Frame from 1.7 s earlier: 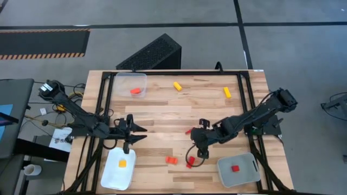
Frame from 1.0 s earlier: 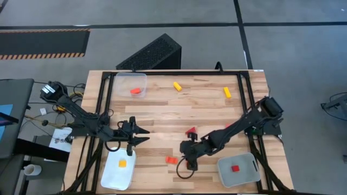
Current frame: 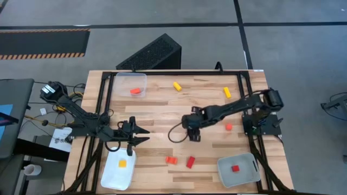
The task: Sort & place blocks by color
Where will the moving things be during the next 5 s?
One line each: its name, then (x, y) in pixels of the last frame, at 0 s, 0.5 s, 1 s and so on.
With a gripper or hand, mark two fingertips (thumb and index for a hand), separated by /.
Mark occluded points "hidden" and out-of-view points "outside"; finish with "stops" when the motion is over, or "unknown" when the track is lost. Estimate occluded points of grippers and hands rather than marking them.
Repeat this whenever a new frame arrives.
red triangular block: hidden hidden (191, 131) (191, 131) (191, 129) (200, 133) (218, 150) (229, 164) (228, 169) (227, 172) (227, 173)
robot's right gripper: (189, 131)/(190, 123) (193, 131)/(194, 124) (193, 130)/(193, 123) (190, 133)/(191, 126) (192, 131)/(192, 128) (198, 136)/(198, 132) (222, 152)/(222, 149) (234, 170)/(234, 166) (227, 173)/(228, 168) (228, 174)/(230, 168) (223, 166)/(223, 160)

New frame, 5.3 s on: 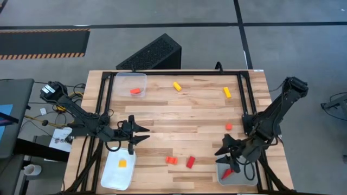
human hand: outside outside outside outside outside outside outside outside (165, 191)/(157, 183) (170, 178)/(150, 178) (171, 177)/(152, 173)
robot's left gripper: (150, 131)/(150, 136) (150, 131)/(150, 136) (150, 131)/(150, 136) (151, 129)/(151, 133) (155, 122)/(155, 126) (158, 108)/(159, 112) (163, 92)/(165, 97) (169, 82)/(174, 90) (174, 77)/(175, 86) (176, 78)/(172, 87) (178, 78)/(173, 85)
robot's right gripper: (216, 162)/(215, 155) (208, 152)/(208, 146) (201, 130)/(203, 125) (199, 121)/(201, 116) (199, 126)/(201, 121) (200, 127)/(202, 121) (199, 121)/(201, 116) (199, 122)/(201, 117) stops

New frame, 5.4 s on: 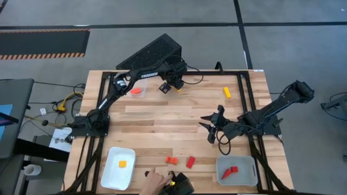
yellow cylinder block: (177, 87) hidden hidden hidden (174, 96) (169, 106) (163, 114) (157, 122) (156, 125) (156, 127) hidden
human hand: (172, 175)/(153, 168) (176, 183)/(159, 171) (173, 184)/(157, 174) (171, 185)/(155, 176) (169, 187)/(153, 178) outside outside outside outside outside outside
robot's left gripper: (175, 81)/(170, 86) (178, 86)/(174, 91) (178, 87)/(175, 91) (177, 87)/(175, 90) (170, 94)/(169, 95) (173, 104)/(173, 105) (167, 104)/(166, 106) (156, 112)/(155, 117) (155, 121)/(151, 131) (154, 126)/(153, 129) (145, 129)/(145, 132)
robot's right gripper: (199, 123)/(201, 118) (199, 123)/(201, 118) (199, 124)/(201, 119) (199, 125)/(201, 120) (199, 125)/(201, 120) (199, 128)/(201, 122) (200, 130)/(201, 125) stops

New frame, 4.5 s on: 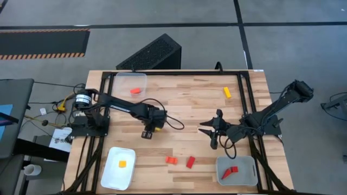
yellow cylinder block: (156, 127) hidden (124, 161) (118, 167) (120, 161) (121, 157) stops
robot's left gripper: (154, 126)/(153, 129) (145, 129)/(145, 132) (121, 156)/(121, 160) (118, 164)/(118, 168) (116, 159)/(116, 163) (118, 156)/(119, 163) (148, 148)/(148, 157) (162, 141)/(160, 149) (166, 143)/(164, 151) (171, 152)/(170, 161) (168, 151)/(167, 162)
robot's right gripper: (199, 129)/(200, 124) (199, 131)/(200, 125) (199, 133)/(200, 127) (198, 130)/(199, 125) (198, 130)/(199, 125) (199, 134)/(200, 128) (199, 135)/(199, 129) (198, 132)/(198, 126) (197, 128)/(198, 123) (200, 136)/(200, 130) (200, 136)/(200, 130)

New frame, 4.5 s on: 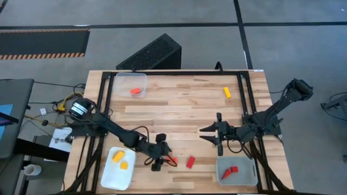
orange arch block: (171, 160) (172, 159) (172, 158) (172, 157) (151, 109) (128, 83) hidden hidden hidden (127, 90) (127, 90)
robot's left gripper: (171, 152)/(170, 161) (168, 151)/(167, 162) (171, 154)/(169, 164) (171, 155)/(170, 158) (148, 108)/(149, 112) (126, 85)/(129, 86) (125, 87)/(129, 89) (127, 83)/(133, 87) (139, 88)/(141, 94) (150, 112)/(150, 119) (155, 119)/(155, 126)
robot's right gripper: (200, 136)/(200, 130) (200, 136)/(200, 130) (199, 135)/(199, 129) (197, 133)/(198, 127) (197, 133)/(197, 127) (196, 130)/(196, 124) (196, 130)/(196, 125) (196, 131)/(197, 126) (196, 130)/(197, 124) (196, 131)/(197, 125) (202, 123)/(204, 119)

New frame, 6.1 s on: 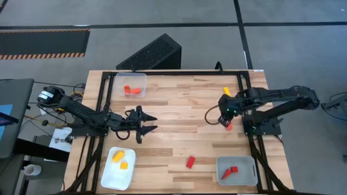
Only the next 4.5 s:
robot's right gripper: (223, 116)/(226, 112) (225, 93)/(232, 89) (224, 91)/(232, 89) (224, 94)/(231, 92) (224, 94)/(231, 92) (221, 96)/(228, 94) (216, 99)/(223, 96) (219, 97)/(226, 95) (227, 89)/(231, 88) (232, 96)/(233, 95)

